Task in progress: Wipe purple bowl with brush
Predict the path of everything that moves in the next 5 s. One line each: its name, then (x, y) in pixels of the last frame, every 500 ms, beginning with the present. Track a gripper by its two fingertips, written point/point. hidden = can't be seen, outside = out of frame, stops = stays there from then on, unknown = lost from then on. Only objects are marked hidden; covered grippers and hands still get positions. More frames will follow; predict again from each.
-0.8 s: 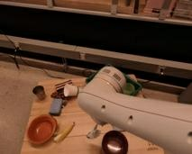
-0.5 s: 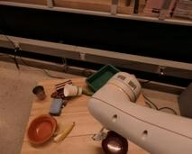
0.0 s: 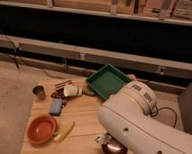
dark purple bowl: (115, 143) (115, 143) (115, 143) (115, 143) (115, 143) (115, 143) (113, 141) (107, 134) (103, 130) (104, 131) (106, 133)
white dish brush: (107, 134) (114, 139) (124, 141) (131, 139) (130, 137) (126, 134) (120, 127) (110, 123) (103, 123) (107, 127) (116, 129)
robot's right gripper: (112, 127)/(111, 125) (120, 134)/(119, 132) (132, 136)/(131, 134) (142, 133)/(141, 131) (140, 131)/(139, 129) (134, 124)/(134, 122) (126, 117)/(126, 116) (115, 112)/(114, 111) (105, 114)/(104, 113) (111, 120)/(110, 119) (125, 121)/(124, 119)

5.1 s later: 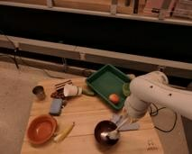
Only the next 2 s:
dark purple bowl: (107, 133) (108, 133) (105, 128) (94, 125) (86, 134)
white dish brush: (118, 129) (115, 122) (106, 117) (94, 119) (94, 128)
robot's right gripper: (126, 120)/(125, 118) (122, 110)/(122, 109) (109, 107)/(109, 106) (94, 109)/(93, 109) (96, 119)/(95, 118)

